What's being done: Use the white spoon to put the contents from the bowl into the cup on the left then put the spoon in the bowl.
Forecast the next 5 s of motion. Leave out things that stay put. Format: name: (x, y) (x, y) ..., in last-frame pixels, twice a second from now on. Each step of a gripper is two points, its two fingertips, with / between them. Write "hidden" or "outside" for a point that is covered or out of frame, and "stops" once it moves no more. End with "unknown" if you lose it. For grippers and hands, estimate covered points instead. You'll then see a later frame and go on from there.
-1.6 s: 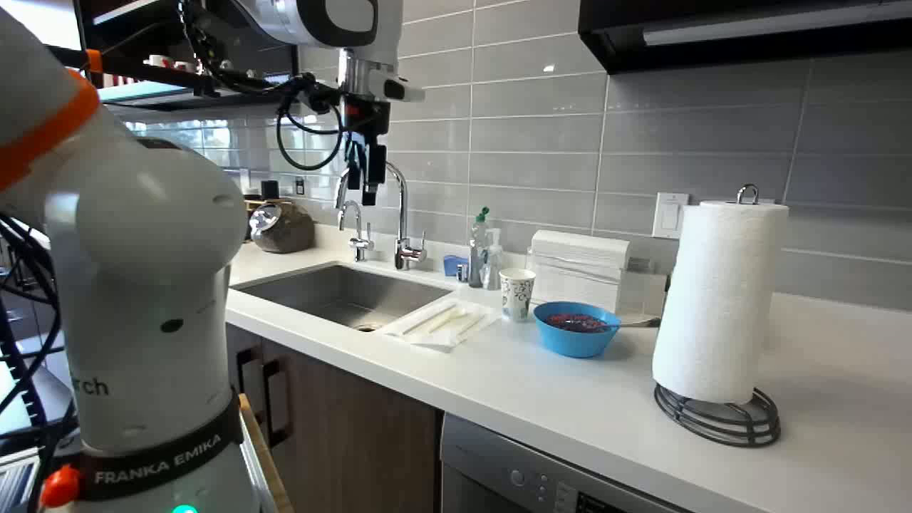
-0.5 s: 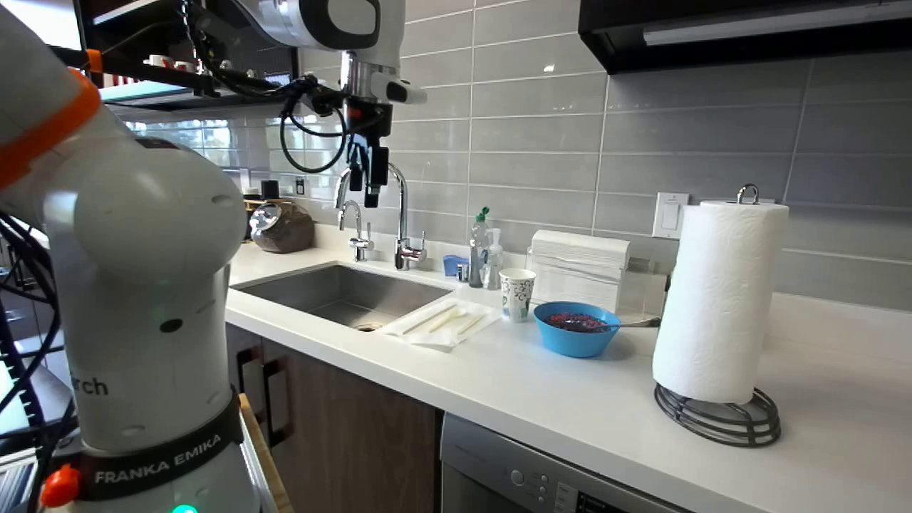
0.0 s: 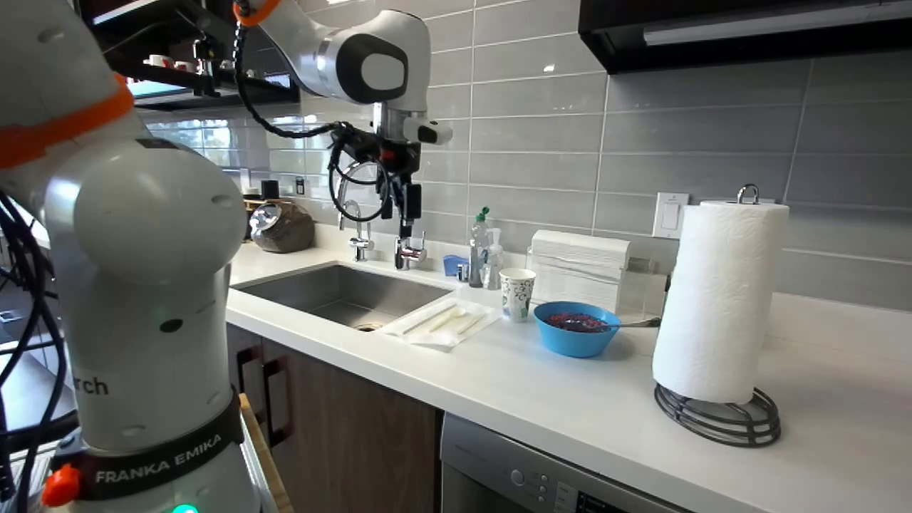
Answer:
gripper: (405, 237)/(387, 220) (423, 269)/(402, 252) (435, 291)/(411, 277) (442, 297)/(417, 284) (450, 295)/(423, 284) (462, 298)/(434, 291) (463, 307)/(437, 299) (458, 313)/(442, 307) (457, 316)/(442, 311) (454, 320)/(444, 316) (451, 319)/(447, 318)

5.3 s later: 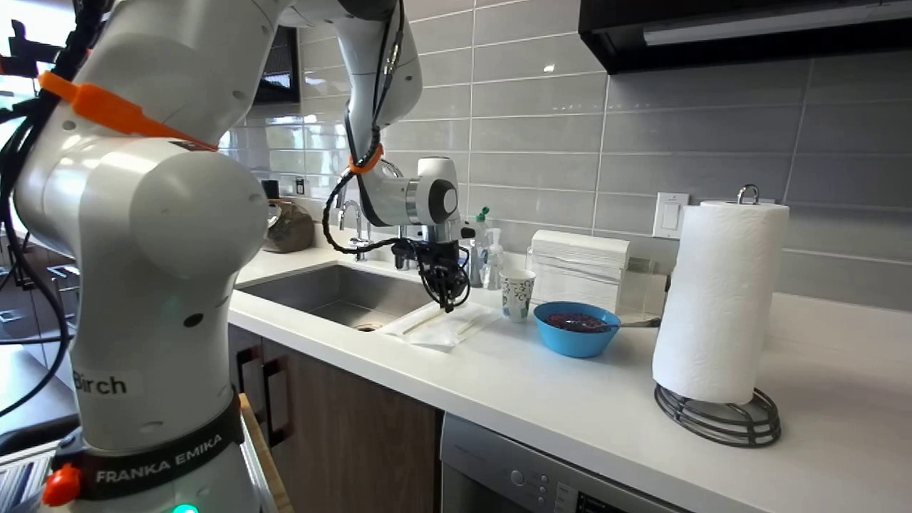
white plastic spoon: (443, 311) (434, 299) (439, 294) (450, 294) (516, 305) (546, 306) (563, 305) (568, 305) (573, 305) (581, 304) (581, 305)
gripper: (449, 311)/(445, 309) (439, 300)/(436, 298) (446, 296)/(444, 295) (457, 298)/(454, 298) (525, 305)/(521, 305) (550, 309)/(545, 310) (570, 305)/(564, 307) (575, 306)/(569, 308) (579, 306)/(573, 308) (589, 309)/(582, 311) (590, 310)/(582, 312)

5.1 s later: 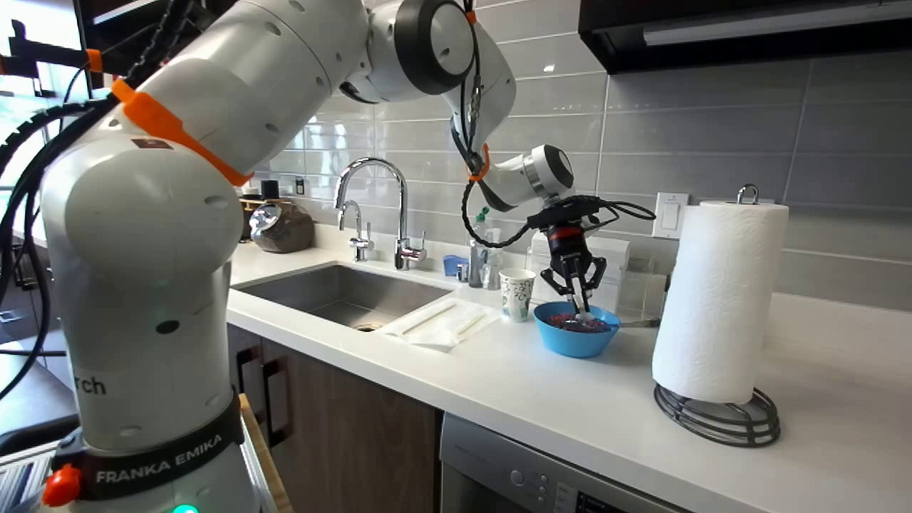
white plastic spoon: (581, 305) (579, 305) (584, 306) (587, 306) (588, 311) (589, 316) (590, 318) (596, 318) stops
gripper: (589, 310)/(581, 311) (586, 310)/(580, 312) (592, 309)/(585, 311) (593, 308)/(587, 310) (592, 320)/(585, 321) (594, 323)/(587, 324) (598, 324)/(591, 325) (604, 324)/(597, 324) stops

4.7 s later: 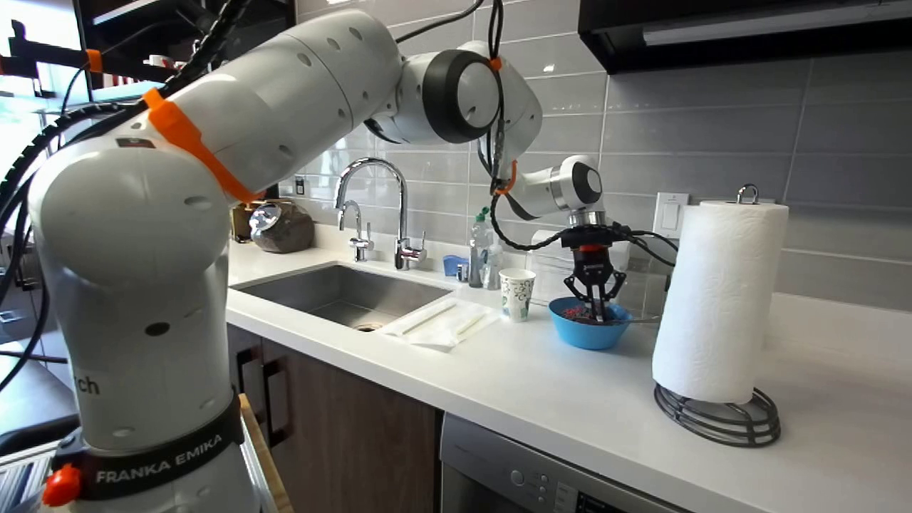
white plastic spoon: (598, 318) (597, 314) (591, 310) (583, 305) (567, 292) (550, 278) (534, 266) (523, 266) stops
gripper: (604, 318)/(598, 319) (603, 314)/(597, 315) (597, 312)/(590, 312) (589, 303)/(582, 304) (578, 283)/(572, 284) (558, 270)/(552, 271) (540, 270)/(534, 270) (528, 270)/(522, 270) stops

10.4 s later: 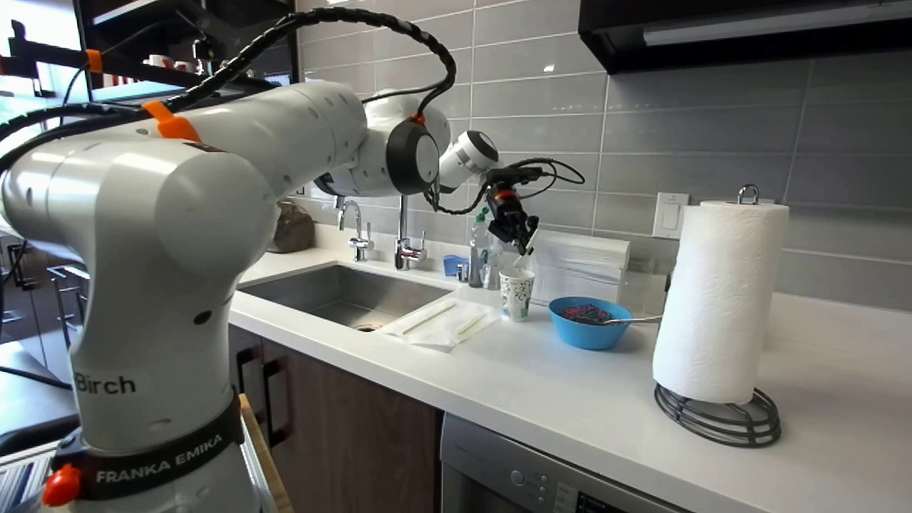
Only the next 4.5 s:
gripper: (532, 251)/(527, 251) (536, 246)/(531, 247) (533, 244)/(529, 245) (535, 242)/(531, 243) (534, 241)/(530, 242) (534, 244)/(529, 245) (532, 246)/(527, 247) (529, 241)/(524, 242) (529, 237)/(525, 237) (539, 232)/(534, 233)

